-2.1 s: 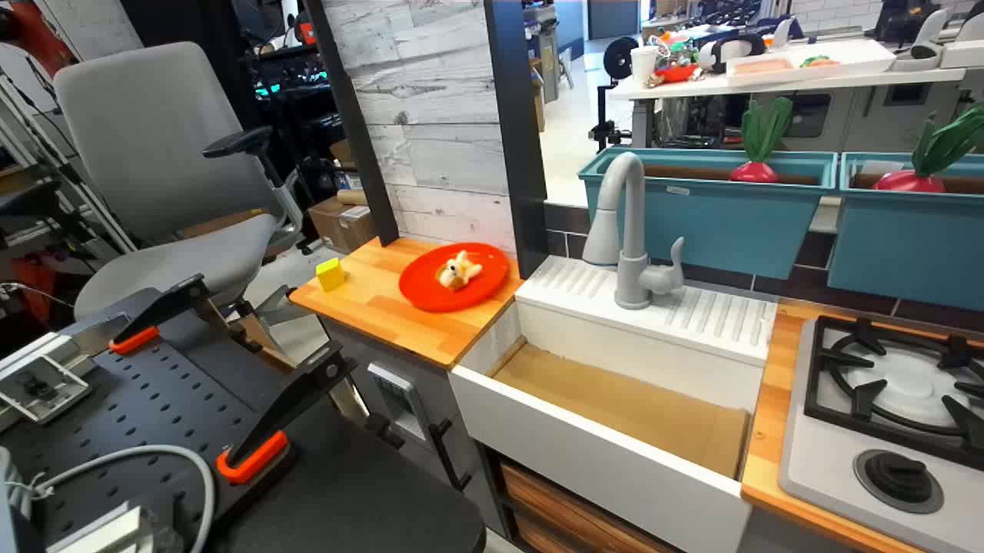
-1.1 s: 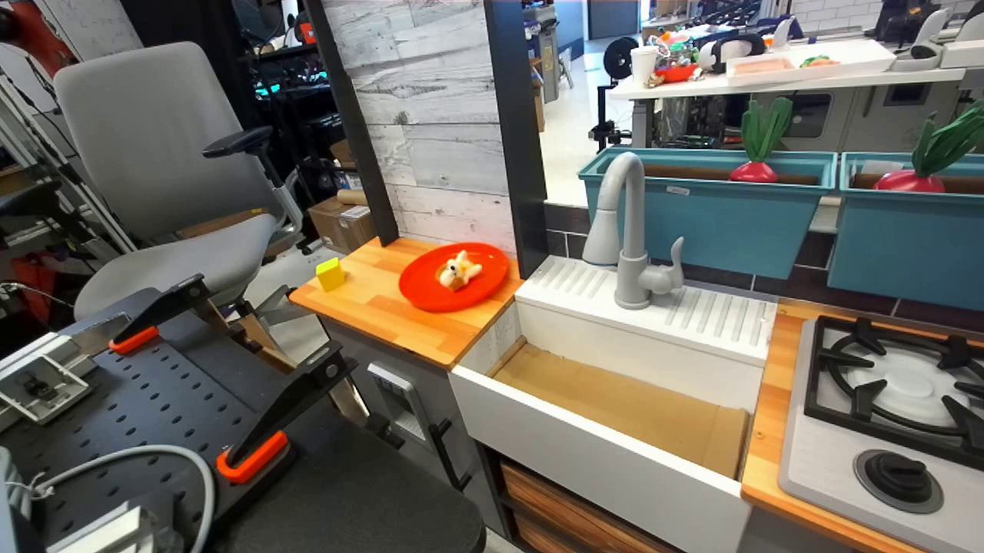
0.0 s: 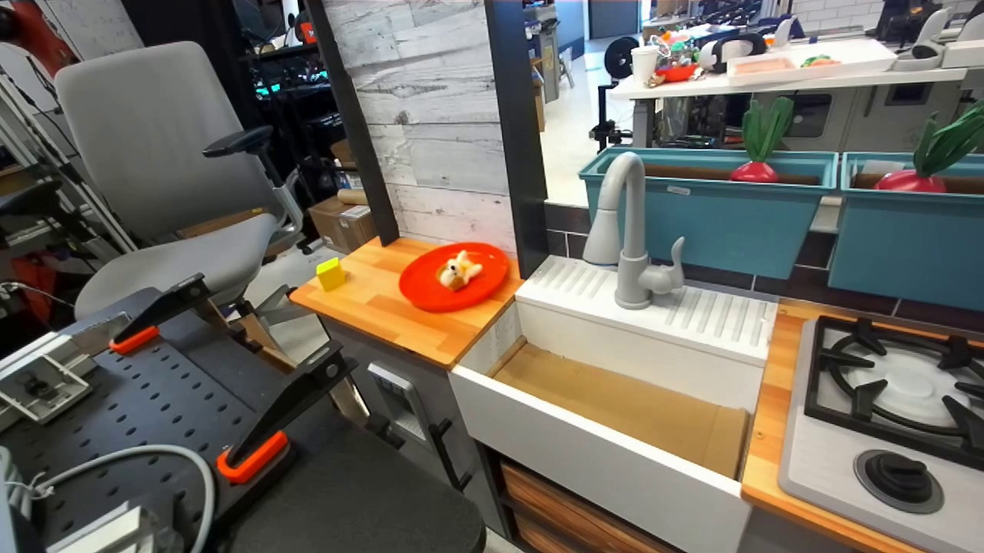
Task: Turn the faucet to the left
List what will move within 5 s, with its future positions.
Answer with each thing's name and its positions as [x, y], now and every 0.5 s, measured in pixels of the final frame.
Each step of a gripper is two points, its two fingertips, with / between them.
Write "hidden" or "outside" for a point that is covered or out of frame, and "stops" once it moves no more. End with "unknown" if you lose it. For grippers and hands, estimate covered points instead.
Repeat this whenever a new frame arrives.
gripper: outside outside [374, 1]/[365, 5] outside/[361, 1] [468, 8]/[435, 19] [561, 50]/[508, 60] [631, 104]/[562, 109] [644, 171]/[578, 168] [638, 207]/[597, 202] [618, 214]/[600, 213] [613, 209]/[597, 207]

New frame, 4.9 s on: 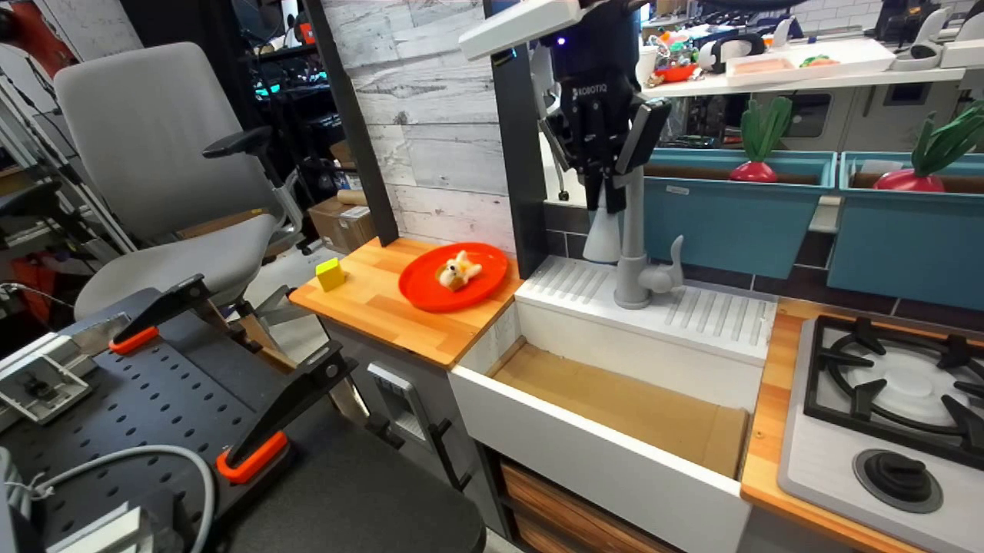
gray gooseneck faucet: [621, 227] [618, 224] [613, 221] [613, 223] [612, 224] [611, 223] [607, 221] stops
gripper: [616, 211]/[599, 209] [607, 205]/[592, 204] [597, 204]/[585, 201] [594, 211]/[583, 206] [592, 213]/[582, 206] [590, 211]/[580, 204] [572, 200]/[564, 194] [570, 196]/[563, 190] [566, 189]/[559, 182] stops

